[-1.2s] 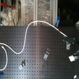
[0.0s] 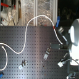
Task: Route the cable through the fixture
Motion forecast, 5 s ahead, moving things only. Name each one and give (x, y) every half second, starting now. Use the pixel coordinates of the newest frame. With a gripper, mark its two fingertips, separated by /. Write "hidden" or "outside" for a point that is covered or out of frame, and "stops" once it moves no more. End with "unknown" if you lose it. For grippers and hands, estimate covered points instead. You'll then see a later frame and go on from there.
white cable with red marking: (26, 33) (26, 32) (26, 32) (26, 32) (26, 32) (26, 32) (26, 32) (25, 32) stops
robot's right gripper: (65, 46)/(65, 45) (66, 45)/(66, 44) (67, 44)/(68, 43) (66, 44)/(66, 43) (64, 44)/(64, 43) (64, 44)/(64, 43) (64, 44)/(64, 43) (64, 43)/(64, 43) (63, 43)/(63, 43) (61, 44)/(61, 43) (60, 45)/(60, 44)

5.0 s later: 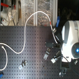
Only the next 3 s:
robot's right gripper: (60, 45)/(60, 44) (58, 45)/(58, 45) (57, 46)/(57, 45) (57, 46)/(57, 45) (57, 46)/(57, 45) (57, 46)/(57, 45) (57, 45)/(57, 45)

